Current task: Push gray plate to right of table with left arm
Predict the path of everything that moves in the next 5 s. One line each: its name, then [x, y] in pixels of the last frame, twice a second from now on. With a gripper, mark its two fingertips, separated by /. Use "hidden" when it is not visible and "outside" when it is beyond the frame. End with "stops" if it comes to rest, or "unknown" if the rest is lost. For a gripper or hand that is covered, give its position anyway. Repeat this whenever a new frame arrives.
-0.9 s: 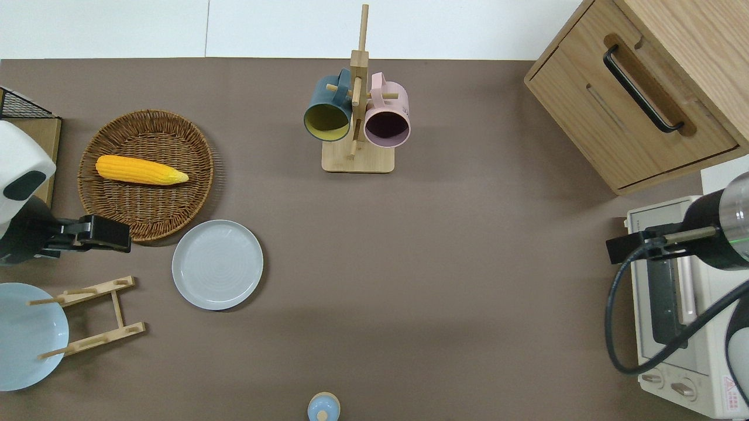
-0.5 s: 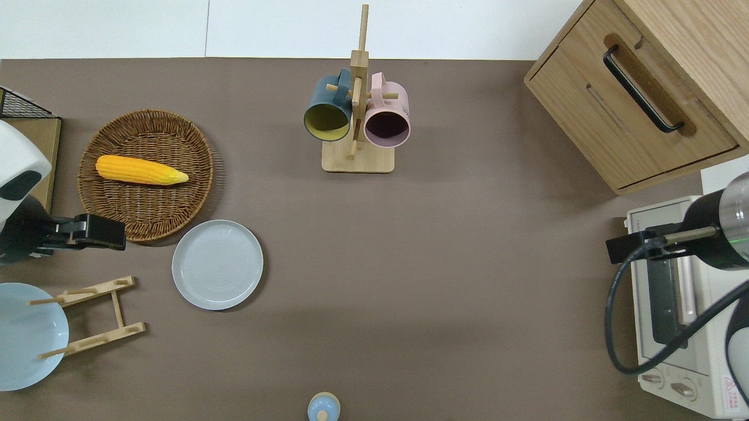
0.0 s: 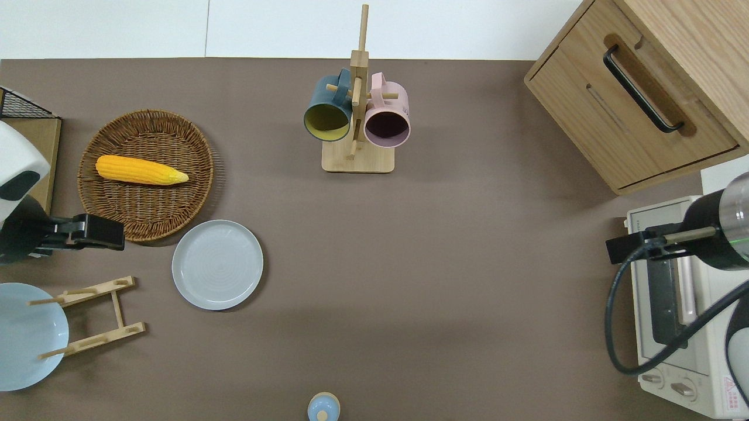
gray plate: [218, 264] [218, 264] [218, 264] [218, 264] [220, 265] [222, 267] [225, 268] [271, 272] [328, 282] [368, 289] [402, 295]
robot's left gripper: [121, 244]/[53, 249] [126, 246]/[59, 251] [152, 257]/[98, 262] [161, 269]/[120, 275] [184, 276]/[149, 283] [188, 279]/[172, 281] [188, 278]/[186, 279] [236, 282]/[234, 282] [291, 297]/[289, 298] [331, 306]/[329, 307] [366, 315]/[364, 315]

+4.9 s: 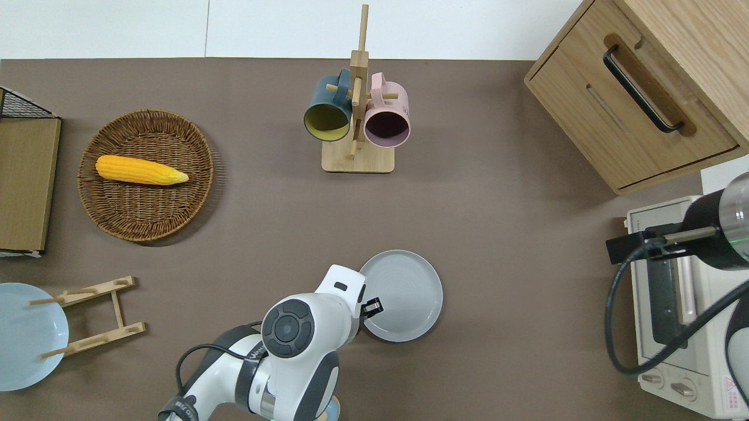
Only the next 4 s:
gray plate: [399, 295] [420, 300] [431, 304] [440, 306] stops
robot's left gripper: [362, 314]/[360, 315] [383, 320]/[382, 321] [398, 325]/[397, 326] [411, 322]/[395, 330] [401, 314]/[359, 324] [318, 288]/[269, 289] [209, 246]/[156, 242] [143, 240]/[81, 235] [118, 247]/[51, 243]

